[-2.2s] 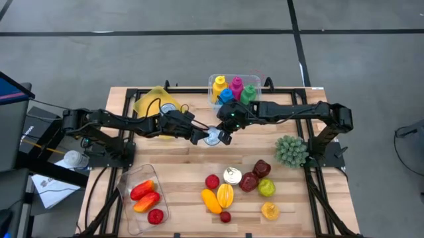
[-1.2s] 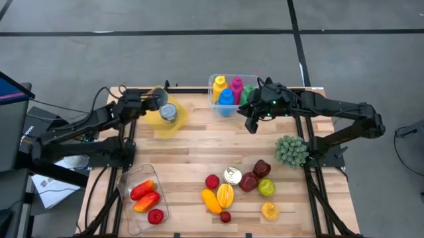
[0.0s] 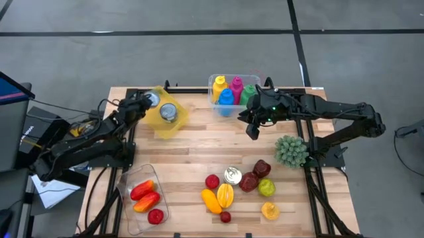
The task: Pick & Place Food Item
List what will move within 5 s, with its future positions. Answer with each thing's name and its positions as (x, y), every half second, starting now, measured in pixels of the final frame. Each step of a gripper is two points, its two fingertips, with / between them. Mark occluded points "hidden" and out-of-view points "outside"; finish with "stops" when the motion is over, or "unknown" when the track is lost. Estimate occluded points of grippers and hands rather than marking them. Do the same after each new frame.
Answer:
silver can with red label: (151, 99) (151, 103) (151, 106) (153, 109) (155, 110) (156, 113) (156, 117) (156, 117) (156, 116) stops
robot's left gripper: (147, 103)/(149, 100) (146, 110)/(148, 107) (147, 110)/(149, 105) (147, 107)/(150, 100) (148, 102)/(152, 96) (161, 103)/(161, 103) (161, 118)/(161, 118) (159, 118)/(159, 118) (151, 112)/(151, 112) (159, 107)/(159, 107) (157, 116)/(157, 116)

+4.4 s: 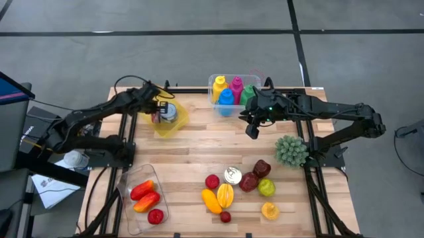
can with shiny pale gold lid: (233, 177) (233, 177) (233, 177) (233, 177) (233, 177) (233, 177) (233, 177) (233, 177) (232, 176) (230, 172) (225, 162)
robot's left gripper: (156, 107)/(156, 107) (160, 116)/(160, 116) (150, 111)/(150, 111) (151, 107)/(151, 107) (179, 102)/(179, 102) (212, 138)/(212, 146) (229, 152)/(227, 165) (238, 164)/(234, 176) (231, 167)/(229, 175) (230, 168)/(230, 168) (224, 146)/(224, 146)
robot's right gripper: (239, 117)/(240, 114) (239, 117)/(240, 114) (239, 117)/(240, 114) (239, 117)/(240, 114) (242, 121)/(243, 119) (241, 134)/(243, 129) (241, 138)/(243, 131) stops

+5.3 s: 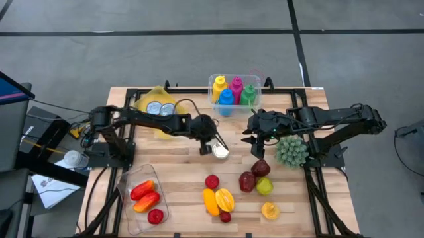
can with shiny pale gold lid: (221, 151) (221, 151) (221, 151) (220, 151) (217, 151) (211, 147) (205, 143) (198, 138) (186, 128) (173, 119) (168, 114)
robot's left gripper: (214, 137)/(214, 137) (203, 137)/(204, 140) (203, 147)/(205, 160) (208, 149)/(210, 161) (212, 150)/(214, 161) (213, 148)/(215, 160) (205, 145)/(208, 158) (195, 135)/(199, 148) (183, 128)/(188, 140) (166, 121)/(173, 133) (163, 107)/(172, 117)
robot's right gripper: (241, 140)/(243, 134) (241, 141)/(243, 133) (234, 156)/(234, 142) (232, 158)/(232, 145) (224, 160)/(223, 148) (222, 160)/(221, 148) (215, 157)/(213, 144) (203, 144)/(202, 131) (191, 139)/(190, 126) (176, 134)/(174, 120) (173, 120)/(173, 107)

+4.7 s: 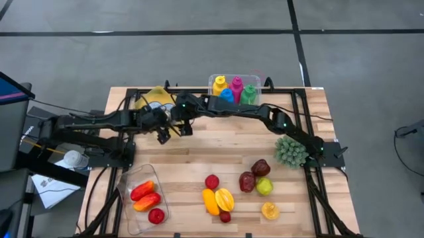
can with shiny pale gold lid: (168, 116) (169, 112) (170, 109) (171, 107) stops
robot's left gripper: (162, 116)/(170, 126) (163, 105)/(172, 113) (163, 109)/(172, 117) (161, 107)/(170, 114) (160, 105)/(169, 113) (165, 101)/(171, 111) (166, 100)/(172, 111) (166, 102)/(171, 113) (165, 99)/(172, 110) (163, 95)/(172, 106) (165, 99)/(174, 110)
robot's right gripper: (173, 128)/(171, 115) (173, 115)/(173, 102) (173, 118)/(174, 105) (175, 117)/(177, 105) (177, 119)/(179, 107) (178, 119)/(179, 107) (179, 118)/(180, 106) (178, 118)/(179, 106) (180, 123)/(180, 111) (183, 134)/(182, 122) (197, 131)/(194, 118)

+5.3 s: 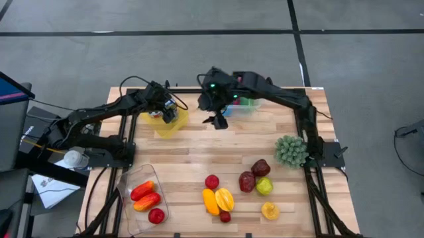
can with shiny pale gold lid: (167, 106) (166, 105) hidden hidden hidden hidden hidden hidden hidden (154, 106) (154, 106)
robot's left gripper: (167, 100)/(174, 109) (168, 100)/(172, 106) (153, 94)/(158, 100) (151, 98)/(155, 104) (152, 100)/(157, 106) (153, 98)/(158, 103) (154, 97)/(159, 102) (156, 100)/(162, 107) (164, 97)/(173, 105) (185, 118)/(188, 130) (203, 145)/(203, 158)
robot's right gripper: (204, 122)/(200, 108) (222, 112)/(219, 96) (261, 103)/(262, 85) (278, 95)/(284, 78) (274, 97)/(280, 81) (273, 99)/(278, 82) (273, 100)/(278, 83) (273, 101)/(278, 84) (275, 102)/(279, 85) (273, 127)/(276, 111) (271, 137)/(272, 126)

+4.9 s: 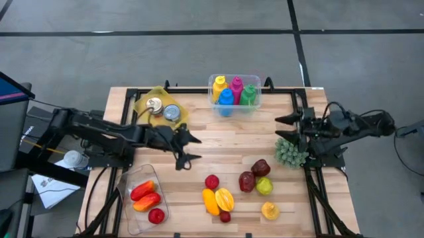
dark brownish-red apple: (260, 168) (260, 168) (260, 168) (257, 164) (252, 157) (244, 148) (234, 138) (227, 130) (227, 129) stops
robot's left gripper: (202, 141)/(202, 155) (202, 142)/(204, 154) (201, 139)/(203, 151) (199, 140)/(202, 152) (200, 139)/(203, 151) (207, 124)/(209, 135) (208, 120)/(209, 132) (216, 123)/(217, 135) (224, 124)/(223, 135) (224, 124)/(223, 135) (221, 119)/(221, 133)
robot's right gripper: (274, 132)/(274, 121) (265, 157)/(266, 143) (262, 174)/(259, 158) (261, 173)/(259, 160) (254, 165)/(254, 154) (240, 143)/(240, 131) (230, 139)/(230, 127) (226, 135)/(226, 123) (226, 134)/(226, 122) (226, 132)/(226, 120) (225, 131)/(226, 119)

